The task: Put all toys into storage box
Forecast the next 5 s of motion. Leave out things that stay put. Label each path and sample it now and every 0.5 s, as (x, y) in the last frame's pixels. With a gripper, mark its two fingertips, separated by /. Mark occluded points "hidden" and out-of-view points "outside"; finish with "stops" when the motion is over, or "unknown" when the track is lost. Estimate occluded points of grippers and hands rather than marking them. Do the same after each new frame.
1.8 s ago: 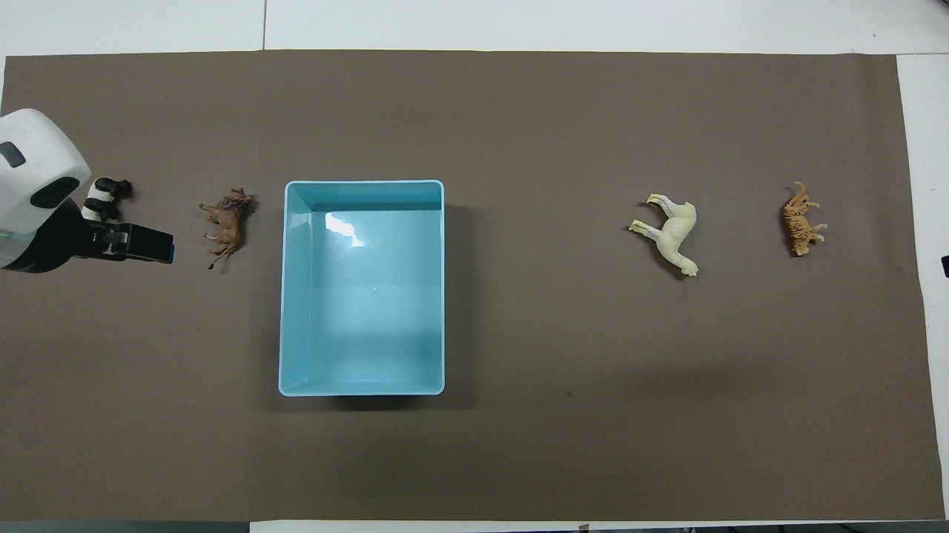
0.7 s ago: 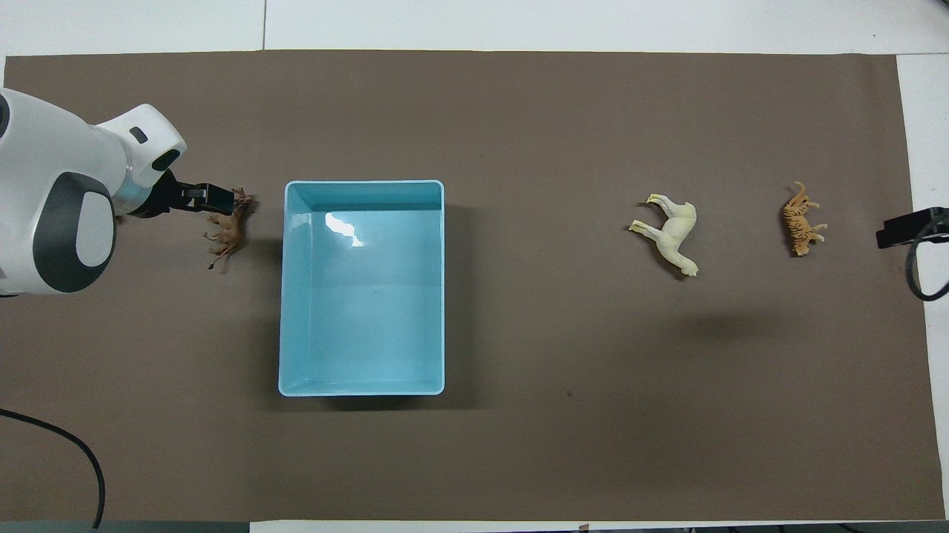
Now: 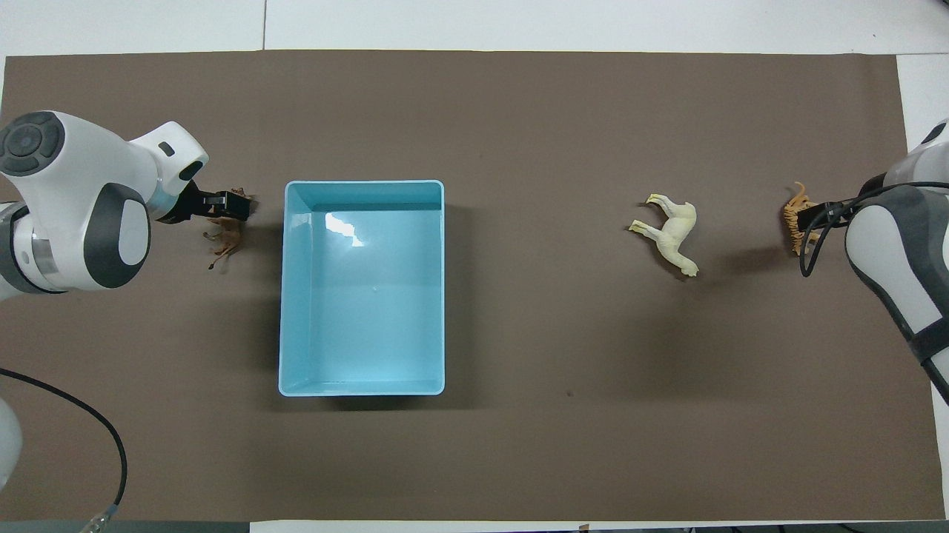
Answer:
brown toy lion: (228, 224) (228, 224) (231, 217) (241, 212) (311, 234) (384, 264) (384, 264) (384, 264) (382, 255) stops
orange toy tiger: (801, 221) (801, 221) (800, 221) (800, 219) (816, 211) (797, 207) hidden hidden hidden hidden (417, 339)
robot's left gripper: (241, 212)/(188, 212) (246, 213)/(195, 213) (244, 215)/(211, 217) (237, 194)/(200, 197) (330, 226)/(282, 232) (269, 211)/(203, 211) (103, 207)/(40, 192) (115, 205)/(63, 184) (102, 193)/(50, 172) (116, 193)/(65, 175) (125, 191)/(81, 178)
robot's right gripper: (862, 219)/(803, 226) (846, 218)/(793, 227) (830, 214)/(780, 224) (808, 218)/(789, 222) (813, 213)/(795, 217) (826, 201)/(803, 205) (552, 264)/(526, 260) (390, 315)/(368, 309) (389, 299)/(353, 287) (487, 261)/(431, 233) (675, 205)/(620, 179)

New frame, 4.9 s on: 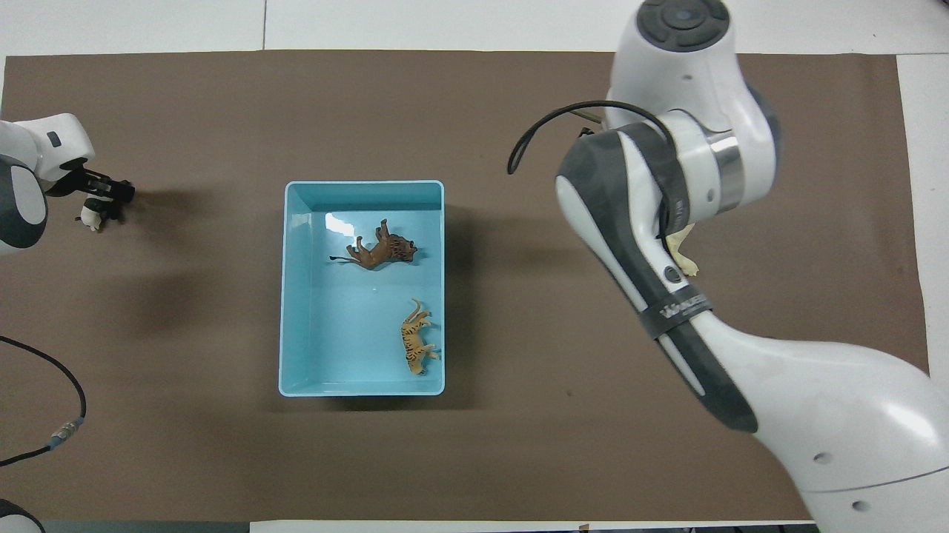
brown toy lion: (381, 249) (381, 249) (381, 249) (381, 249) (388, 250) (405, 252) (405, 252) (405, 252) (408, 247) stops
black and white toy panda: (102, 203) (102, 200) (115, 193) (169, 180) (289, 208) (330, 241) stops
cream toy llama: (670, 234) (670, 234) (670, 234) (670, 234) (671, 235) (665, 235) (557, 239) hidden (354, 287) stops
robot's left gripper: (126, 191)/(81, 177) (120, 188)/(92, 181) (116, 178)/(87, 173) (181, 155)/(147, 157) (323, 186)/(283, 192) (270, 172)/(204, 179) (143, 205)/(65, 211) (60, 260)/outside (71, 270)/outside stops
robot's right gripper: (647, 204)/(592, 178) (727, 225)/(674, 200) (691, 245)/(642, 224) (709, 238)/(660, 215) (703, 240)/(658, 218) (687, 238)/(665, 230) (572, 231)/(545, 222) (378, 287)/(352, 277) (418, 291)/(360, 259) (677, 172)/(608, 153) (856, 154)/(787, 163)

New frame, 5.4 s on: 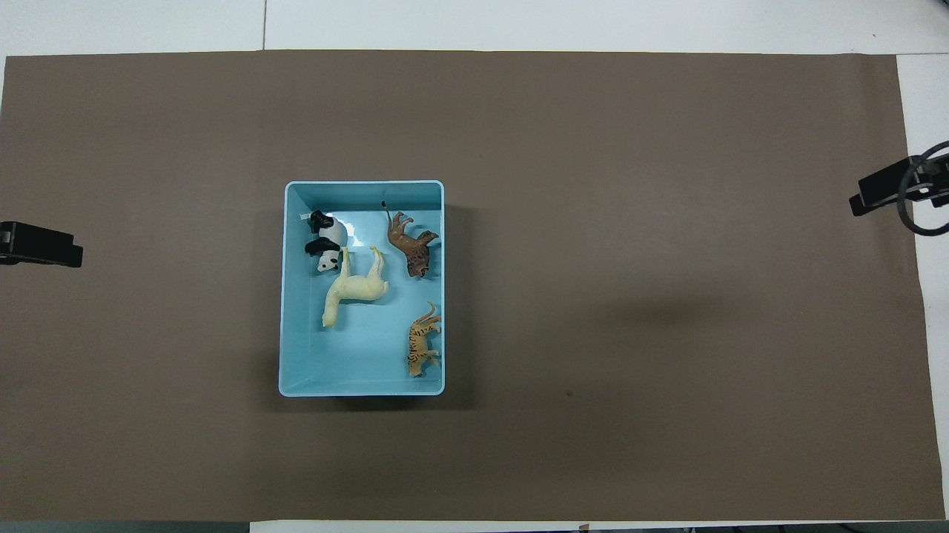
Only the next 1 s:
robot's right gripper: (937, 201)/(861, 209) outside/(898, 276) outside/(919, 265)

